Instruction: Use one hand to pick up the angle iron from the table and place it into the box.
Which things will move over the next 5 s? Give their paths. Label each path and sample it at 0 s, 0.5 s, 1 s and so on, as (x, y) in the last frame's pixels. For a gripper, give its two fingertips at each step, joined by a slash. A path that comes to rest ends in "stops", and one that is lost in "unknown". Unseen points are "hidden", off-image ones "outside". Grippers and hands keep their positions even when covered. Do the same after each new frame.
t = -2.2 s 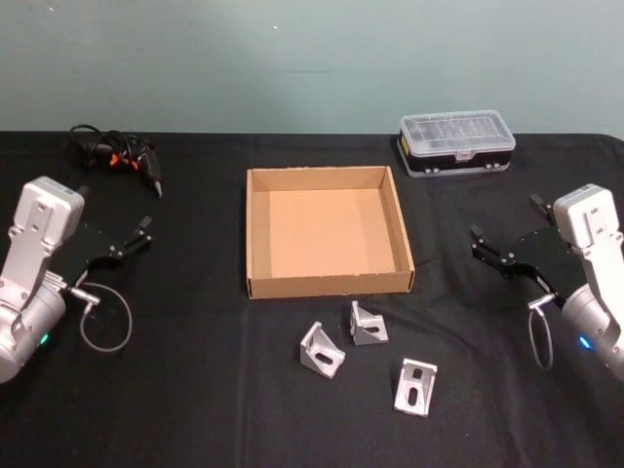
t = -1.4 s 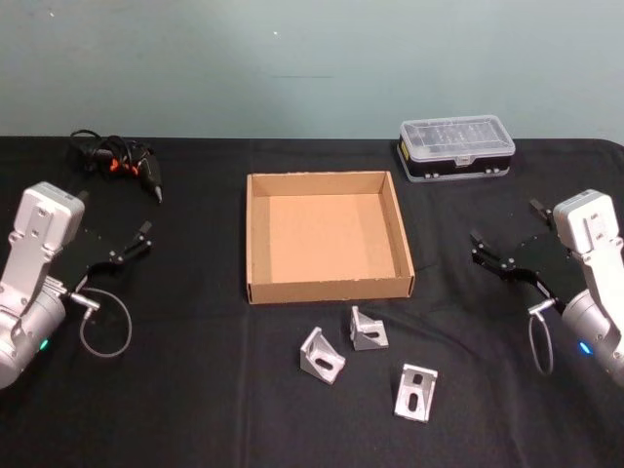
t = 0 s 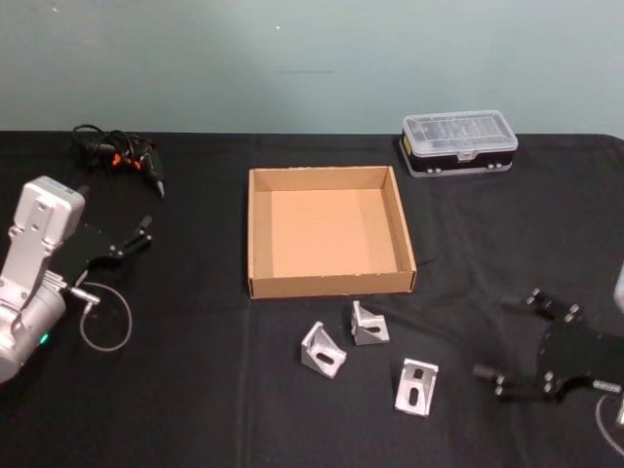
silver angle bracket: (416, 389) (416, 389) (416, 389) (416, 389) (416, 389) (414, 396) (394, 344) (370, 278) (351, 223) (349, 218) (346, 229)
robot's right gripper: (484, 366)/(510, 301) (445, 423)/(462, 355) (418, 407)/(440, 349) (407, 403)/(431, 348) (411, 392)/(427, 357) (419, 379)/(424, 369) (421, 373)/(423, 367) (393, 278)/(397, 273) (364, 206)/(368, 203) (357, 207)/(362, 204) (354, 207)/(362, 203)

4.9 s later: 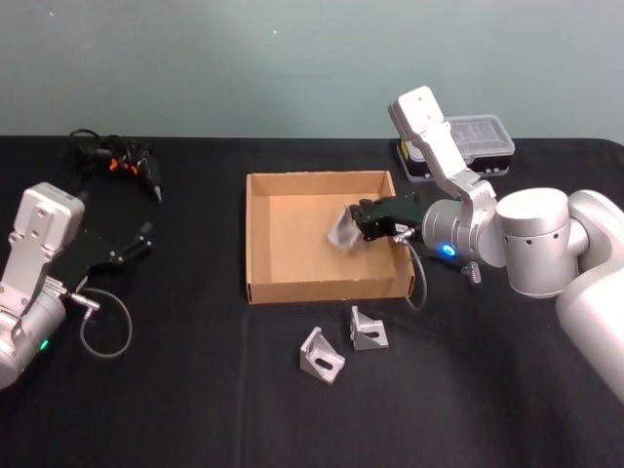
robot's right gripper: (356, 207)/(362, 204) (344, 212)/(370, 197) (336, 221)/(379, 194) (364, 249)/(402, 217) (395, 349)/(407, 293) (376, 371)/(381, 310) (365, 362)/(373, 305) (357, 357)/(366, 302) (352, 353)/(363, 300) (346, 352)/(357, 300) (346, 344)/(355, 307)

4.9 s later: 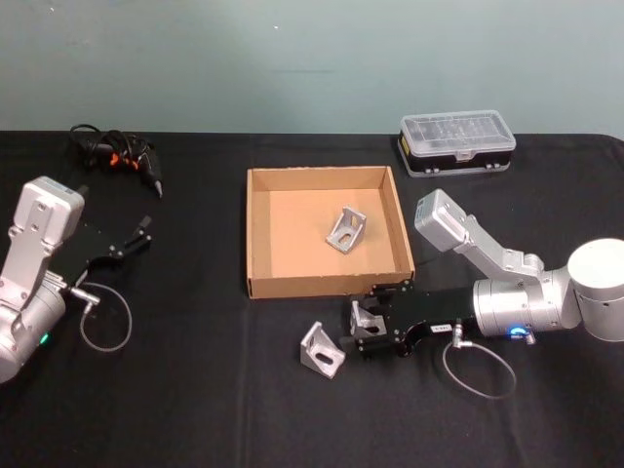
silver angle bracket: (368, 327) (368, 324) (369, 320) (351, 272) (325, 232) (315, 222) (314, 240) (309, 248) stops
robot's right gripper: (346, 346)/(356, 304) (349, 337)/(354, 313) (349, 334)/(355, 309) (336, 285)/(345, 260) (300, 236)/(315, 217) (292, 225)/(310, 209) (289, 226)/(309, 209) (280, 233)/(317, 202) (281, 234)/(320, 201) (316, 246)/(354, 211) (340, 321)/(376, 279)

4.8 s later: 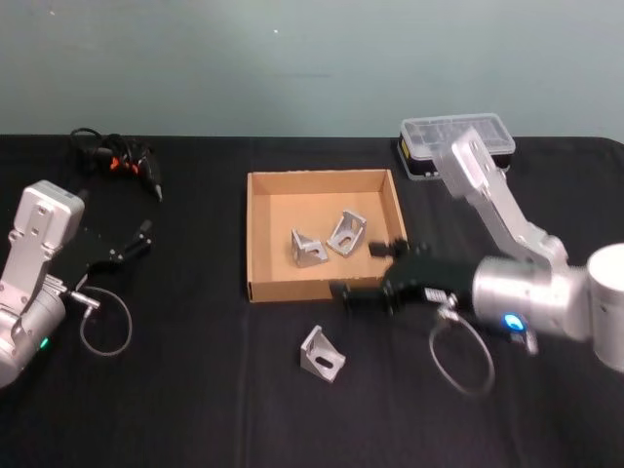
silver angle bracket: (322, 353) (322, 353) (322, 353) (322, 353) (322, 353) (321, 349) (320, 348) (320, 314) (330, 247) (334, 207) (332, 226)
robot's right gripper: (336, 286)/(372, 247) (333, 360)/(367, 311) (313, 370)/(350, 321) (293, 366)/(331, 317) (290, 365)/(329, 316) (295, 357)/(322, 322) (300, 350)/(317, 328) (298, 329)/(316, 306) (313, 233)/(333, 217) (319, 200)/(340, 188) (318, 221)/(338, 209)

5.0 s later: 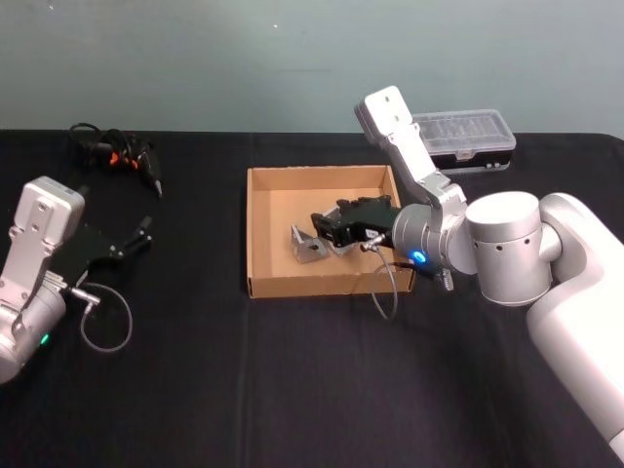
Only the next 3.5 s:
silver angle bracket: (332, 226) (336, 242) stops
robot's right gripper: (318, 221)/(338, 209) (315, 224)/(343, 208) (306, 229)/(351, 202) (307, 223)/(353, 195) (349, 214)/(396, 184) (389, 222)/(441, 191) (398, 246)/(452, 214) (399, 247)/(453, 215)

